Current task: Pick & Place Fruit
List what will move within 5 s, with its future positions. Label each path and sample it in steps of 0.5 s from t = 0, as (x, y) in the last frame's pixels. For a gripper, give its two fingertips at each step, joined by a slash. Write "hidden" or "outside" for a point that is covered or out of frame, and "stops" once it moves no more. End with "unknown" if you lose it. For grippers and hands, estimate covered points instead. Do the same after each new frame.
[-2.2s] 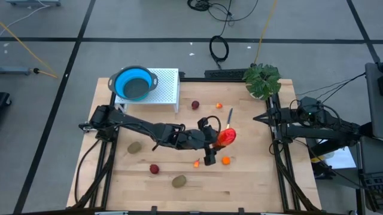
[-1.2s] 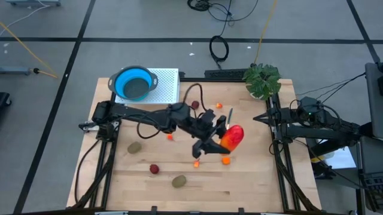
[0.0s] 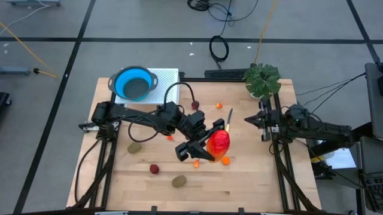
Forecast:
red-orange mango: (218, 146) (226, 132) (233, 121) hidden hidden hidden (138, 73) (137, 81) (135, 84) stops
robot's left gripper: (226, 150)/(214, 160) (236, 143)/(228, 152) (226, 119)/(231, 125) (184, 82)/(194, 85) (160, 67)/(170, 69) (143, 67)/(153, 69) (129, 72)/(139, 73) (129, 84)/(139, 85) (126, 87)/(136, 88) (129, 85)/(139, 86) (128, 85)/(140, 87)

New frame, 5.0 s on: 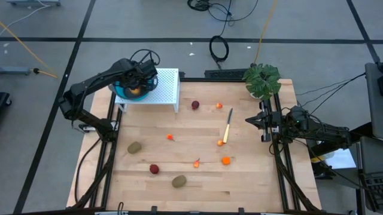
robot's left gripper: (128, 85)/(140, 87) (125, 77)/(138, 79) (145, 85)/(152, 87) (159, 100)/(161, 101) (163, 122)/(163, 122) (160, 143)/(160, 144) (149, 147)/(149, 147) (138, 144)/(139, 144) (135, 145)/(136, 145) (133, 142)/(137, 146) (131, 140)/(139, 149)

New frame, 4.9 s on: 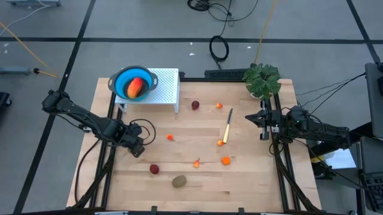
brown kiwi: (135, 148) hidden hidden hidden hidden hidden hidden hidden hidden (168, 141) (184, 135)
robot's left gripper: (131, 140)/(139, 149) (130, 141)/(139, 150) (130, 141)/(139, 149) (130, 140)/(139, 149) (128, 141)/(137, 150) (129, 141)/(137, 151) (129, 144)/(137, 154) (132, 147)/(136, 152) (145, 145)/(150, 151) (175, 143)/(180, 149) (192, 134)/(194, 140)

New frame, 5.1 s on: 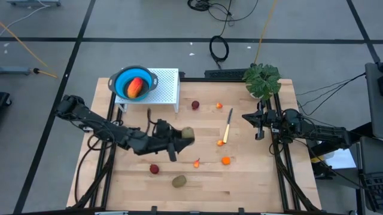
brown kiwi: (187, 134) (187, 133) (187, 133) (187, 132) (180, 119) (179, 105) (178, 92) (159, 75) hidden hidden hidden
robot's left gripper: (192, 132)/(194, 138) (189, 123)/(190, 123) (191, 125)/(192, 129) (190, 127)/(193, 137) (181, 112)/(187, 121) (184, 98)/(190, 105) (179, 87)/(185, 93) (156, 72)/(163, 78) (135, 73)/(142, 77) (135, 78)/(143, 82) (134, 85)/(142, 88)

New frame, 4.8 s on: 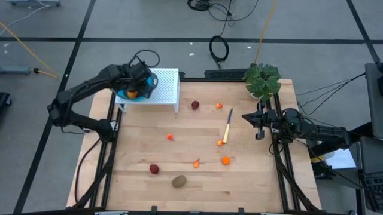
robot's left gripper: (135, 84)/(142, 88) (137, 83)/(145, 87) (137, 84)/(145, 88) (134, 79)/(145, 84) (146, 86)/(153, 89) (163, 102)/(166, 104) (169, 120)/(169, 120) (174, 144)/(174, 144) (163, 167)/(164, 167) (159, 172)/(161, 172) (155, 169)/(160, 169)

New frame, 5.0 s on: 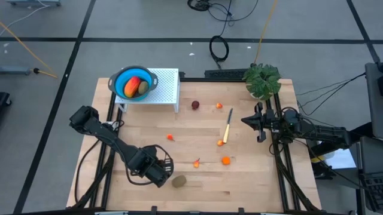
dark red pomegranate: hidden hidden hidden hidden hidden hidden (174, 153) (190, 150) (194, 152) (196, 154) (190, 137)
robot's left gripper: (155, 169)/(160, 169) (147, 172)/(159, 169) (146, 174)/(159, 170) (148, 172)/(160, 167) (151, 172)/(160, 169) (154, 167)/(161, 166) (173, 154)/(179, 156) (191, 149)/(195, 155) (196, 149)/(197, 159) (198, 151)/(198, 161) (193, 134)/(191, 140)

